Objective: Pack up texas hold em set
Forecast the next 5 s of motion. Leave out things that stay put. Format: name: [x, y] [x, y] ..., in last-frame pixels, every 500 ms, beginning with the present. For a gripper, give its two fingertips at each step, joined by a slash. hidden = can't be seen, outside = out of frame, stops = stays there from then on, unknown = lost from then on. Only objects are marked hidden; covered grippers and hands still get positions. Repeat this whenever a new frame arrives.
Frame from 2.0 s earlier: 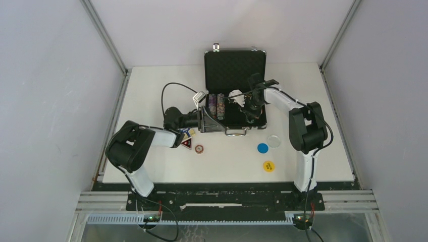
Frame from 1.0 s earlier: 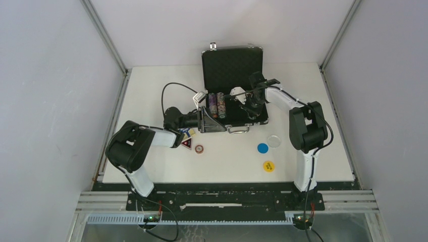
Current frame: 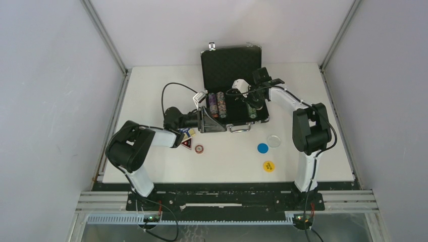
robot's left gripper: [227, 128]/[225, 129] [227, 128]/[225, 128] [227, 127]/[225, 127] [227, 127]/[225, 127] [227, 127]/[225, 127] [225, 128]/[228, 124] [184, 119]/[198, 117] [155, 136]/[171, 126] [154, 140]/[169, 129] [156, 140]/[170, 129] [158, 139]/[172, 128]
robot's right gripper: [253, 106]/[253, 104] [253, 104]/[253, 104] [251, 116]/[251, 116] [253, 114]/[253, 114] [253, 113]/[253, 113] [243, 119]/[252, 113] [249, 124]/[271, 119] [217, 142]/[233, 133] [194, 157]/[205, 146] [194, 153]/[204, 143] [196, 152]/[202, 147]

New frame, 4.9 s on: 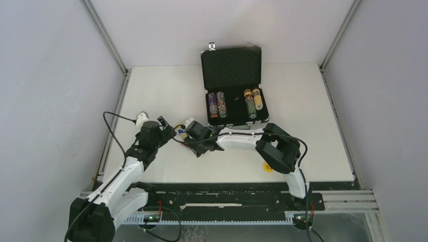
red chip stack: hidden hidden hidden [212, 144] [211, 146] [211, 146] [210, 141] [206, 130] [212, 118] stops
robot's left gripper: [158, 139]/[172, 128] [159, 139]/[174, 129] [182, 139]/[195, 132] [198, 139]/[208, 137] [204, 143]/[212, 142] [207, 145]/[213, 144] [210, 145]/[210, 145] [206, 131]/[207, 132] [211, 118]/[212, 119] [216, 118]/[216, 119] [215, 118]/[216, 120]
robot's right gripper: [195, 152]/[202, 146] [202, 152]/[208, 147] [211, 152]/[216, 146] [211, 146]/[216, 139] [210, 148]/[214, 140] [209, 149]/[213, 142] [207, 149]/[212, 141] [212, 146]/[217, 136] [223, 144]/[230, 134] [227, 139]/[235, 130] [228, 139]/[235, 130]

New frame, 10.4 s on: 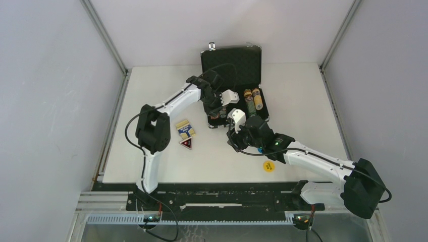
robot's left gripper: [216, 115]/[216, 116] [217, 118]/[217, 118] [216, 122]/[216, 122] [215, 120]/[215, 120] [214, 116]/[215, 118] [213, 116]/[214, 118] [212, 104]/[212, 107] [190, 88]/[199, 91] [147, 130]/[161, 118] [145, 137]/[157, 124] [150, 140]/[163, 128]
robot's right gripper: [228, 142]/[235, 134] [228, 142]/[235, 134] [228, 142]/[234, 134] [228, 142]/[234, 135] [227, 143]/[234, 135] [227, 143]/[233, 135] [226, 144]/[233, 135] [225, 142]/[236, 133] [183, 127]/[196, 117] [180, 134]/[193, 125] [187, 132]/[196, 126]

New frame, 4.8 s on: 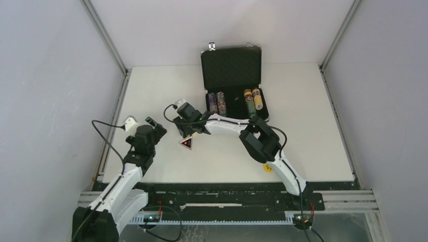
blue and yellow card box: [186, 130] [197, 126] [203, 122] [211, 125] [212, 130] [217, 122] [224, 94] [232, 86] [235, 89] [233, 93] [233, 95]
robot's left gripper: [146, 138]/[159, 125] [151, 138]/[164, 127] [178, 113]/[185, 104] [199, 121]/[204, 116] [212, 127]/[213, 126] [215, 120]/[216, 119] [219, 87]/[221, 85] [227, 76]/[229, 74] [234, 85]/[236, 84] [228, 91]/[230, 89] [229, 92]/[231, 90]
robot's right gripper: [183, 133]/[192, 127] [194, 129]/[204, 123] [203, 128]/[212, 118] [210, 136]/[219, 124] [212, 141]/[220, 129] [218, 136]/[231, 122] [242, 117]/[259, 112] [245, 117]/[262, 113] [245, 119]/[261, 116] stops

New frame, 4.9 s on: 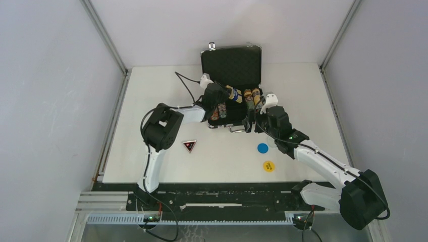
robot's left gripper: [229, 91]/[231, 90] [229, 95]/[231, 93] [227, 98]/[231, 95] [218, 95]/[228, 90] [223, 92]/[223, 92] [225, 95]/[225, 95] [221, 93]/[229, 90] [216, 96]/[229, 93] [199, 95]/[211, 91] [183, 114]/[195, 110] [177, 119]/[194, 114]
robot's right gripper: [244, 121]/[259, 118] [243, 122]/[258, 119] [243, 123]/[258, 120] [243, 123]/[258, 120] [243, 123]/[258, 120] [243, 124]/[257, 121] [243, 123]/[258, 121] [249, 122]/[249, 122] [233, 100]/[233, 100] [230, 99]/[230, 99] [236, 99]/[236, 99]

